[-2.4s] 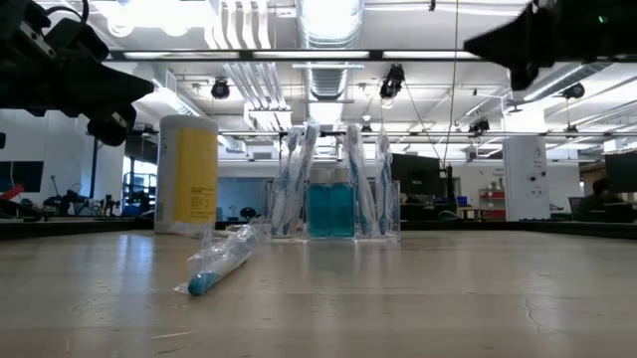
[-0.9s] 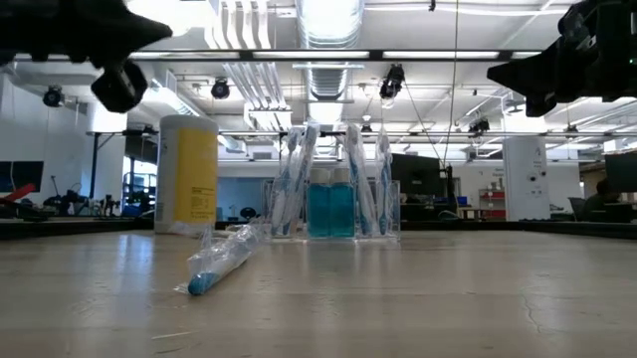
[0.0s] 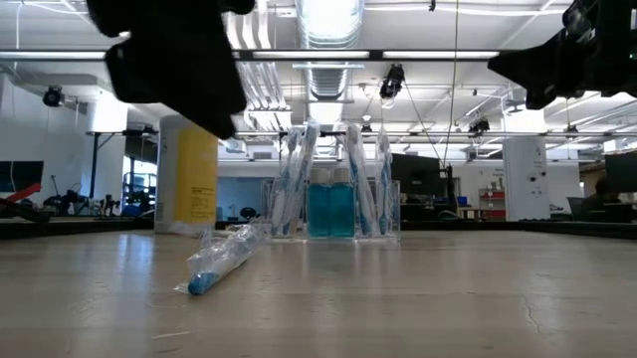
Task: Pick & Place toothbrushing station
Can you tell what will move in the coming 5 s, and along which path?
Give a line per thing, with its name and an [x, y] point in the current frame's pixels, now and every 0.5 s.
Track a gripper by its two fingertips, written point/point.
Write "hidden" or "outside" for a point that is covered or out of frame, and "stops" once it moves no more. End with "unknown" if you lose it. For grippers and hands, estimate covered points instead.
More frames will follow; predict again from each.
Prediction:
wrapped blue toothbrush: [225, 259] [188, 256] [159, 254] [159, 254] [159, 254] [157, 253] [153, 253] [151, 241] [161, 153] [146, 52] [146, 54]
robot's left gripper: [228, 125]/[239, 98] [274, 230]/[278, 231] [162, 220]/[161, 224] [188, 179]/[194, 178] [203, 203]/[220, 206] [199, 253]/[226, 258] [195, 262]/[212, 268] [204, 261]/[204, 261] [229, 134]/[229, 134] [177, 1]/[177, 0] [159, 15]/[159, 15]
robot's right gripper: [487, 64]/[487, 64] [487, 63]/[487, 63] [487, 64]/[487, 65] [487, 64]/[487, 64] [487, 64]/[487, 64] [487, 64]/[487, 64] [488, 61]/[487, 61] [488, 61]/[487, 62] [486, 67]/[486, 67] [485, 78]/[485, 79] [493, 66]/[493, 66]

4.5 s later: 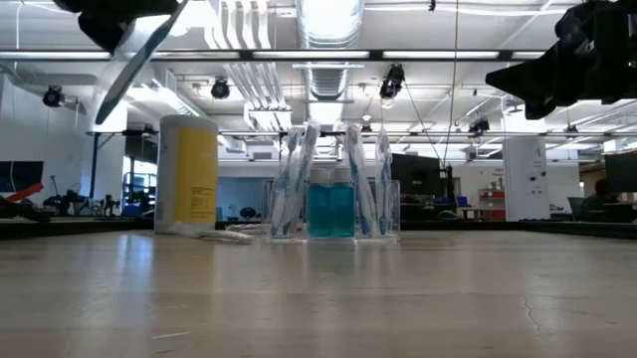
wrapped blue toothbrush: [146, 52] [146, 54] [125, 46] [135, 31] [190, 26] [279, 61] [298, 137] [287, 162] [283, 174] [285, 177] [287, 179]
robot's left gripper: [177, 1]/[177, 0] [159, 15]/[159, 15] [131, 6]/[131, 6] outside outside [296, 28]/[296, 28] [308, 107]/[308, 107] [295, 123]/[295, 123] [291, 153]/[291, 153] [292, 157]/[292, 157] [292, 161]/[297, 151]
robot's right gripper: [485, 78]/[485, 79] [493, 66]/[493, 66] [484, 81]/[484, 81] [482, 79]/[482, 80] [480, 65]/[480, 65] stops

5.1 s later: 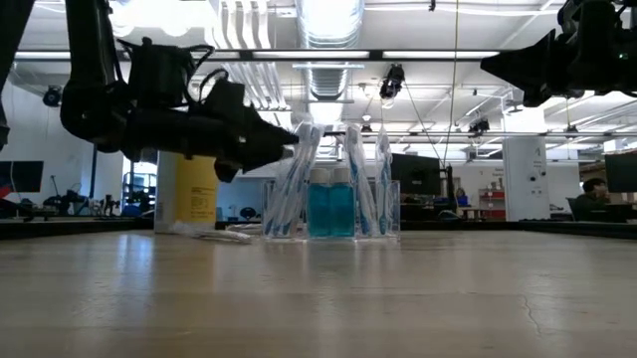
wrapped purple toothbrush: [210, 234] [210, 234] [210, 234] [210, 234] [210, 234] [210, 234] [211, 234] [213, 234] [216, 235] [210, 224] [206, 180]
robot's left gripper: [292, 154]/[297, 141] [266, 105]/[266, 83] [207, 116]/[203, 110] [197, 160]/[195, 159] [197, 201]/[181, 206] [191, 229]/[172, 239] [208, 223]/[190, 232] [214, 233]/[194, 242] [200, 249]/[190, 252] [196, 220]/[195, 220] [192, 175]/[192, 175]
robot's right gripper: [480, 64]/[480, 65] [479, 69]/[479, 69] [479, 69]/[479, 69] [479, 69]/[479, 69] [476, 76]/[476, 77] [476, 79]/[476, 79] [476, 79]/[476, 79] [476, 78]/[476, 78] [476, 78]/[476, 79] [476, 74]/[476, 74] [482, 62]/[475, 78]

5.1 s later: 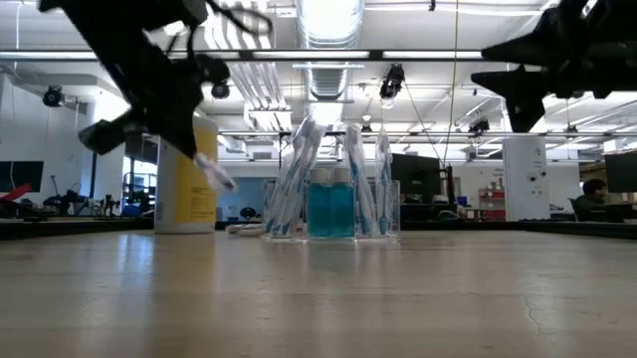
wrapped purple toothbrush: [206, 167] [237, 107] [248, 64] [253, 48] [257, 49] [259, 55] [261, 70] [296, 24] [428, 9] [487, 34] [513, 51]
robot's left gripper: [196, 157]/[196, 157] [229, 92]/[229, 92] [235, 47]/[235, 47] [243, 28]/[243, 29] [247, 25]/[247, 25] [251, 21]/[251, 21] [247, 2]/[244, 10] outside outside outside [92, 4]/[91, 4]
robot's right gripper: [480, 56]/[471, 77] outside/[391, 35] [316, 19]/[330, 57] [257, 11]/[277, 54] [248, 26]/[266, 62] [247, 28]/[253, 42] [249, 31]/[249, 32] outside outside outside [518, 21]/[517, 21]

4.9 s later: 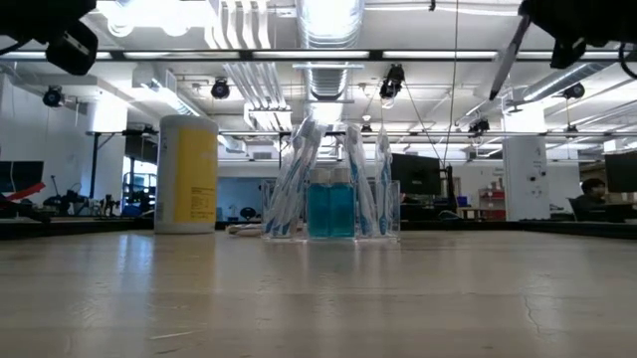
wrapped purple toothbrush: [512, 48] [517, 63] [515, 72] [505, 63] [510, 64] [451, 37] [399, 48] [375, 92] [375, 128] [375, 155] [380, 167]
robot's left gripper: [92, 1]/[91, 0] [80, 20]/[80, 20] [106, 14]/[106, 14] [144, 38]/[144, 38] [133, 52]/[132, 52] stops
robot's right gripper: [520, 8]/[519, 9] [517, 35]/[517, 35] [511, 47]/[510, 47] [503, 35]/[502, 35] [507, 40]/[507, 41] outside [382, 6]/[383, 6] [359, 79]/[359, 79] [374, 121]/[375, 121] [368, 156]/[369, 157] [369, 155]/[376, 159]

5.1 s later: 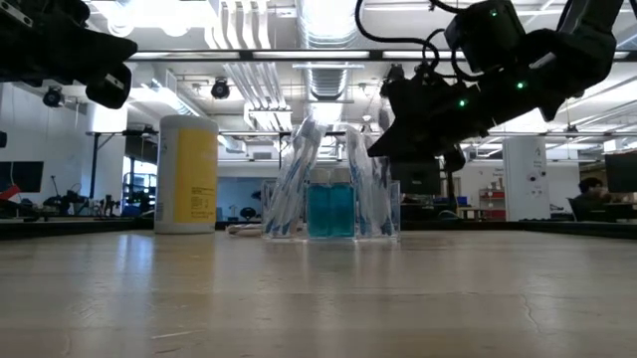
wrapped pale toothbrush: [255, 230] [255, 230] [255, 230] [255, 230] [255, 230] [255, 230] [255, 230] [253, 230] [255, 184] [259, 123] [227, 37]
yellow and white wipes canister: [186, 175] [186, 175] [186, 175] [186, 175] [186, 175] [186, 175] [186, 175] [186, 175] [178, 175] [167, 175] [164, 175]
robot's left gripper: [135, 54]/[134, 53] [135, 60]/[134, 58] [135, 69]/[134, 68] [164, 144]/[164, 143] [217, 185]/[216, 187] [244, 221]/[242, 224] [257, 239]/[253, 245] [252, 242]/[252, 243] [247, 199]/[247, 199] [235, 130]/[235, 130] [221, 30]/[221, 30]
robot's right gripper: [368, 152]/[377, 158] [386, 78]/[395, 91] [476, 7]/[476, 8] [490, 40]/[490, 41] [488, 49]/[488, 49] [489, 56]/[489, 57] [491, 64]/[491, 64] [492, 63]/[491, 63] [491, 63]/[491, 63] [491, 61]/[491, 61] [493, 46]/[492, 46]

